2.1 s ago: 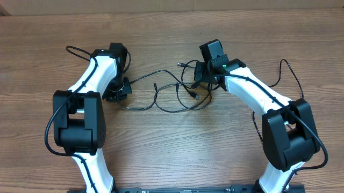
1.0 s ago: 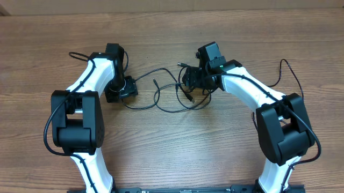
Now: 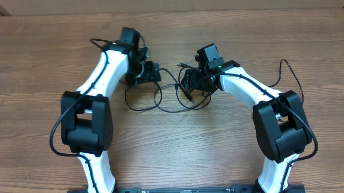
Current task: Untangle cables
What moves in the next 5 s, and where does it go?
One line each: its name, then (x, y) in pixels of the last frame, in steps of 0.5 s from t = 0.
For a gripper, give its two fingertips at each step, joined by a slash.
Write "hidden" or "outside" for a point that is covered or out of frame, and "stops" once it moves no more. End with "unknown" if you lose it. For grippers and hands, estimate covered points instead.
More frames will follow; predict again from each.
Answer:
thin black cable: (183, 96) (183, 96) (183, 96) (183, 96) (180, 96) (174, 95) (167, 96) (160, 96) (163, 96) stops
robot's left gripper: (144, 82)/(161, 79) (150, 89)/(164, 88) (155, 93)/(158, 93) (154, 95)/(159, 95) (150, 99)/(150, 99) (143, 91)/(143, 91) (130, 100)/(130, 100) (109, 102)/(112, 102) (111, 108)/(132, 104) (117, 107)/(134, 103) (108, 101)/(128, 96)
robot's right gripper: (183, 84)/(198, 85) (183, 84)/(198, 85) (186, 84)/(195, 85) (187, 84)/(195, 85) (187, 84)/(194, 85) (191, 85)/(191, 85) stops

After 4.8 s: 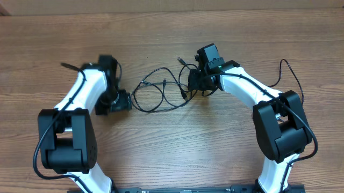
black USB cable: (164, 87) (164, 87) (164, 87) (151, 75) (126, 71) (132, 67) (146, 76) (146, 93) (149, 96) (164, 101) (168, 100)
thin black cable: (165, 96) (165, 96) (165, 96) (165, 95) (142, 89) (138, 86) (155, 91) (152, 101) (149, 111) stops
robot's left gripper: (108, 113)/(127, 109) (116, 96)/(135, 91) (138, 106)/(140, 106) (118, 78)/(118, 78) (70, 52)/(70, 52) (55, 61)/(55, 61) (61, 69)/(61, 69) (81, 76)/(81, 76) (107, 80)/(107, 80) (128, 94)/(128, 94) (131, 101)/(131, 101)
robot's right gripper: (191, 84)/(191, 84) (190, 84)/(191, 84) (190, 84)/(191, 84) (191, 84)/(191, 84) (185, 82)/(185, 82) (206, 64)/(206, 64) (245, 57)/(247, 57) (214, 63)/(228, 70) (186, 78)/(201, 81) (168, 86)/(178, 86) (164, 95)/(176, 94)

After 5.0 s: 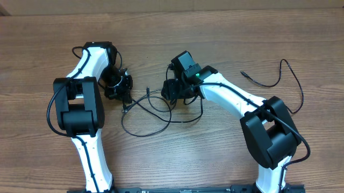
black USB cable: (168, 100) (168, 100) (170, 95) (172, 94) (172, 90) (171, 87) (171, 87) (173, 87) (175, 86) (177, 85) (178, 85)
thin black cable: (149, 111) (149, 111) (151, 90) (171, 71) (215, 62) (252, 71) (272, 80) (282, 85) (286, 85) (289, 85) (290, 84)
robot's left gripper: (131, 101)/(131, 101) (131, 101)/(131, 101) (131, 101)/(132, 100) (131, 100)/(132, 100) (131, 100)/(132, 100) (131, 100)/(132, 100) (131, 100)/(132, 100) (137, 97)/(137, 96) (145, 88)/(148, 87) (146, 85)/(161, 81) (152, 86)/(166, 82)
robot's right gripper: (164, 95)/(176, 94) (172, 96)/(173, 96) (166, 74)/(166, 74) (204, 28)/(204, 28) outside outside outside (307, 43)/(328, 47) (240, 51)/(257, 55) (195, 68)/(211, 69) (183, 79)/(199, 81)

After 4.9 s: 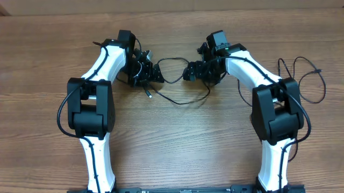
black USB cable: (178, 85) (176, 88) (175, 90) (175, 91) (175, 91) (175, 90) (175, 90) (175, 90) (174, 91) (172, 93) (171, 95)
robot's left gripper: (150, 85)/(164, 81) (141, 76)/(157, 69) (131, 99)/(138, 96) (127, 113)/(144, 107) (125, 112)/(146, 105) (126, 111)/(144, 105) (126, 104)/(143, 98) (127, 106)/(145, 101) (127, 99)/(144, 94) (125, 98)/(143, 93) (115, 97)/(136, 89)
robot's right gripper: (185, 79)/(201, 80) (179, 79)/(193, 82) (179, 67)/(192, 68) (163, 84)/(173, 74) (163, 104)/(168, 85) (162, 115)/(164, 96) (161, 107)/(162, 87) (165, 99)/(167, 77) (165, 105)/(166, 87) (161, 108)/(162, 94) (159, 106)/(159, 97)

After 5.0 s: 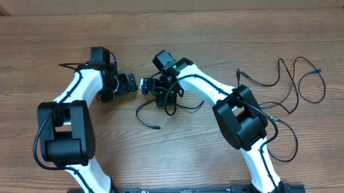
black USB cable: (171, 95) (170, 95) (174, 98) (175, 92) (176, 88) (176, 88) (177, 89) (178, 93) (189, 82) (214, 72) (226, 72)
robot's right gripper: (159, 106)/(159, 97) (158, 99)/(158, 99) (162, 100)/(162, 100) (179, 66)/(179, 66) (185, 68)/(193, 60) (163, 92)/(170, 81) (169, 92)/(174, 84) (177, 93)/(177, 93) (188, 75)/(188, 75) (226, 66)/(226, 66) (231, 65)/(253, 68)

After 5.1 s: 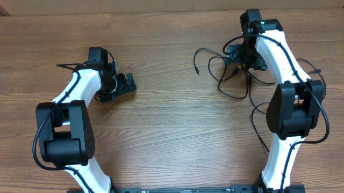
robot's right gripper: (230, 64)/(254, 68) (229, 64)/(254, 68) (229, 64)/(254, 68) (229, 63)/(254, 67) (229, 63)/(254, 67) (229, 63)/(254, 67) (229, 63)/(254, 67) (231, 55)/(257, 59) (251, 31)/(283, 37) (259, 30)/(293, 37) (279, 36)/(318, 44)

